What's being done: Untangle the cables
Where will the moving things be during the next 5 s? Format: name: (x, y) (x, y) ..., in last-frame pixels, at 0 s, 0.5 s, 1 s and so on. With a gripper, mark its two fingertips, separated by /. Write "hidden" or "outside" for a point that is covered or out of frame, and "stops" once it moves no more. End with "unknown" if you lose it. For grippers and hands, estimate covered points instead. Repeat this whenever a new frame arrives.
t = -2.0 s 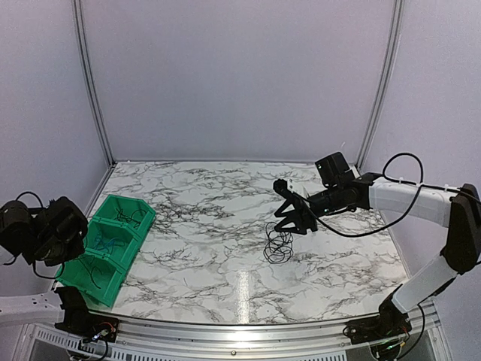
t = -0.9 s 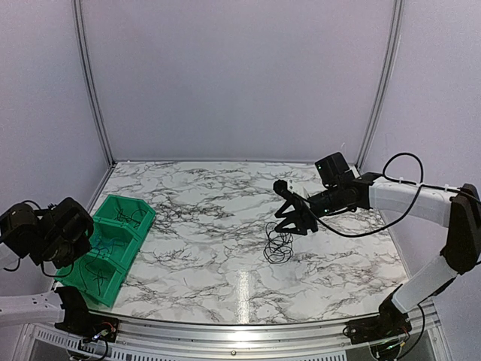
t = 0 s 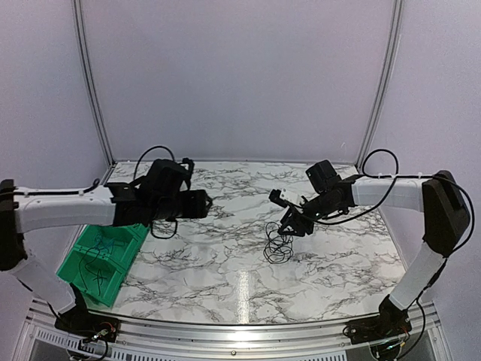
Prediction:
thin dark green cable: (277, 243) (277, 243) (277, 243) (267, 237) (225, 211) (162, 179) (117, 166) (103, 227) (94, 263) (92, 272) (93, 277)
long thin black cable: (278, 245) (278, 245) (278, 245) (277, 245) (272, 239) stops
robot's left gripper: (193, 203)/(211, 202) (252, 214)/(266, 214) (267, 224)/(273, 223) (256, 219)/(256, 219) (197, 184)/(197, 184) (135, 141)/(136, 141) (97, 128)/(97, 127) (83, 193)/(83, 193) (66, 229)/(67, 229) (74, 241)/(75, 241) (84, 256)/(91, 257)
robot's right gripper: (279, 232)/(282, 223) (283, 235)/(287, 226) (284, 237)/(288, 227) (285, 235)/(286, 234) (285, 233)/(285, 233) stops

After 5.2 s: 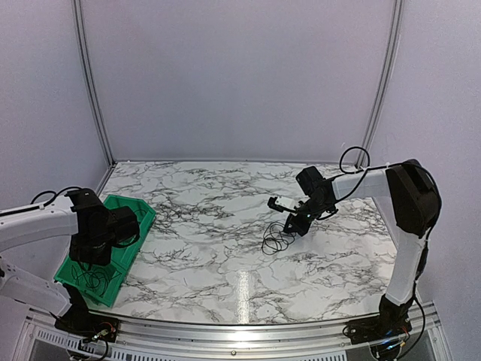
long thin black cable: (276, 238) (276, 238) (277, 238) (278, 239) (277, 240) (260, 236) (208, 203) (131, 163) (107, 169) (120, 197) (127, 209)
robot's left gripper: (79, 255)/(95, 258) (115, 210)/(136, 211) (218, 214)/(235, 216) (260, 221)/(272, 222) (270, 226)/(270, 226) (253, 229)/(253, 229) (183, 175)/(183, 175) (80, 136)/(80, 136) (82, 143)/(82, 143) (96, 179)/(96, 179) (108, 184)/(108, 184)

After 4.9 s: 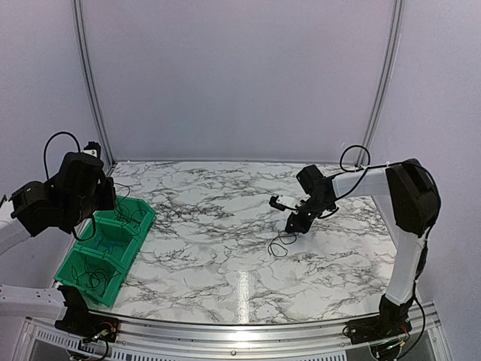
long thin black cable: (128, 211) (126, 202) (123, 198) (124, 210) (125, 215) (125, 215) hidden hidden hidden hidden hidden
short thin black cable: (281, 244) (281, 244) (281, 244) (281, 244) (281, 244) (284, 245) (289, 246) (289, 245) (290, 245) (289, 245) (291, 240)
robot's left gripper: (107, 186)/(107, 186) (109, 175)/(109, 175) (106, 170)/(106, 170) (109, 196)/(109, 196) (116, 207)/(119, 207) (115, 174)/(130, 171) (206, 220)/(220, 221) (261, 239)/(273, 242) (273, 254)/(281, 256) (282, 254)/(282, 254) (263, 249)/(263, 249)

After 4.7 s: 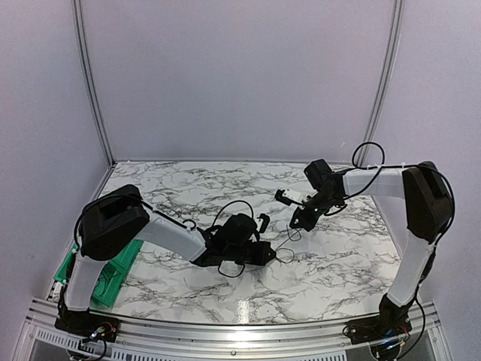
short thin black cable: (287, 244) (295, 237) (294, 239) (293, 243) (262, 225) (220, 216) (178, 214) (136, 212) (123, 212) stops
robot's left gripper: (274, 256)/(274, 256) (244, 266)/(244, 266) (248, 240)/(261, 243) (278, 238)/(289, 242) (273, 237)/(273, 237) (214, 186)/(214, 186) (125, 193)/(125, 193) (110, 199)/(110, 199) (112, 202)/(117, 199) (113, 200)/(120, 194) (136, 169)/(149, 164)
robot's right gripper: (293, 226)/(293, 226) (305, 218)/(305, 218) (299, 221)/(299, 220) (294, 224)/(294, 224) (294, 225)/(295, 224) (297, 228)/(300, 225) (298, 228)/(300, 225) (298, 228)/(300, 225) (298, 229)/(300, 226) (298, 229)/(300, 226) (304, 209)/(307, 204)

